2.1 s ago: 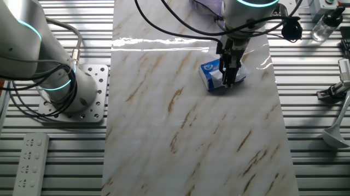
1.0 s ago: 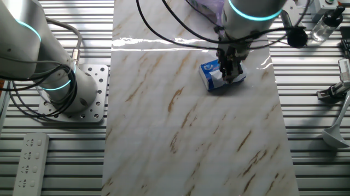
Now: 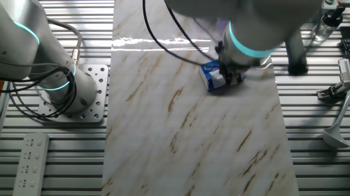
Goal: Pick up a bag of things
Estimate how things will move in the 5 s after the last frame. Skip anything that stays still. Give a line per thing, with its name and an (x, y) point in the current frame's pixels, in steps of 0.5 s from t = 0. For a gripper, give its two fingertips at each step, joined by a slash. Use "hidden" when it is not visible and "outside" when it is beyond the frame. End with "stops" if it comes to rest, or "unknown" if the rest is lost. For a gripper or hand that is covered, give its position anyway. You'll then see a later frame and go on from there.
gripper: (223, 71)/(223, 71) (226, 61)/(227, 68) (227, 50)/(229, 64) (227, 47)/(229, 66) (228, 48)/(228, 66) (227, 48)/(229, 67) (225, 48)/(229, 66) (222, 28)/(225, 51) (221, 7)/(223, 30) outside/(221, 19) outside/(226, 16)

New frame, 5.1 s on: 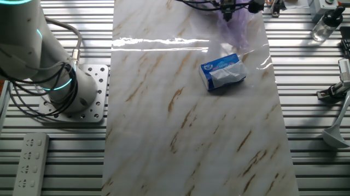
gripper: outside/(227, 17) outside/(229, 15) outside/(230, 16) outside/(231, 13) (231, 5)/(231, 6) (232, 5)/(232, 5) (234, 2)/(234, 2) (232, 2)/(232, 2) outside (230, 0)/(230, 0) (228, 0)/(228, 4)

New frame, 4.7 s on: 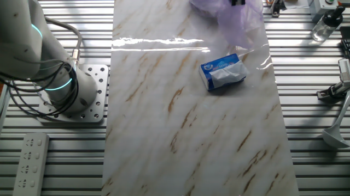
gripper: (230, 1)/(230, 1) outside/(228, 8) outside/(228, 13) outside/(230, 14) outside/(230, 16) outside/(229, 18) stops

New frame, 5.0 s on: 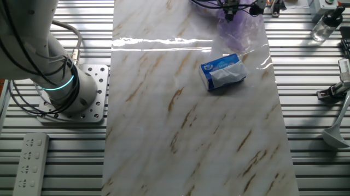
purple plastic bag with items: (231, 20) (231, 19) (232, 19) (232, 18) (232, 16) (232, 16) (232, 17) (229, 17) (225, 16) (222, 13) (214, 11)
gripper: outside/(228, 19) outside/(228, 19) outside/(229, 19) (232, 3)/(230, 19) (231, 6)/(230, 15) (231, 10)/(231, 10) (233, 7)/(233, 7) (230, 7)/(230, 7) outside outside outside

